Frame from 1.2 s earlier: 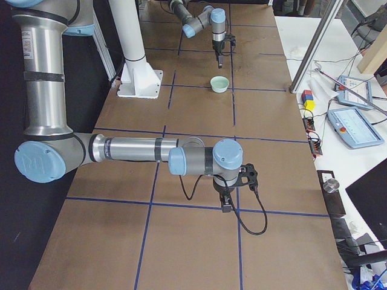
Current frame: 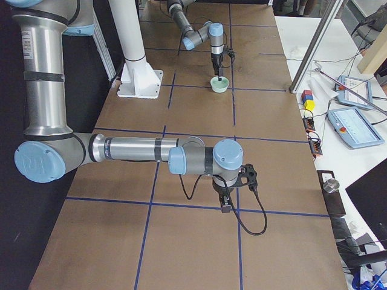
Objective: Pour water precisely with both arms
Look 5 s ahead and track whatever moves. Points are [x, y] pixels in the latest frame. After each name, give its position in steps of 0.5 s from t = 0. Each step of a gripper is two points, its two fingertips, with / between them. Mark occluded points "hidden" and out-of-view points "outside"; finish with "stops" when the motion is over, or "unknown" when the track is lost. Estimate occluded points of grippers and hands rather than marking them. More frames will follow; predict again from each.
pale green bowl: [220, 85] [220, 84] [220, 83] [221, 79] [226, 62] [227, 43] [223, 33] [218, 29] [217, 31] [216, 33] [215, 35]
robot's left gripper: [217, 75]/[220, 81] [215, 79]/[217, 82] [216, 80]/[217, 81] [219, 75]/[219, 75] [223, 59]/[223, 59] [227, 39]/[227, 39] [222, 26]/[222, 26] [218, 26]/[218, 27] [218, 28]/[218, 28] [216, 31]/[216, 31] [216, 32]/[216, 32]

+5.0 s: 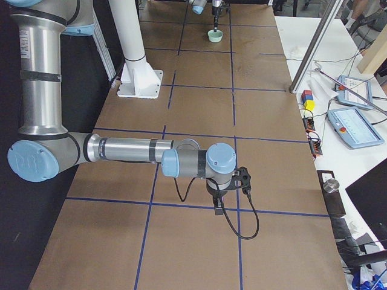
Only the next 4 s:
robot's left gripper: [216, 32]/[216, 32] [216, 31]/[216, 33] [218, 26]/[218, 29] [223, 12]/[220, 17] [222, 1]/[220, 6] outside outside stops

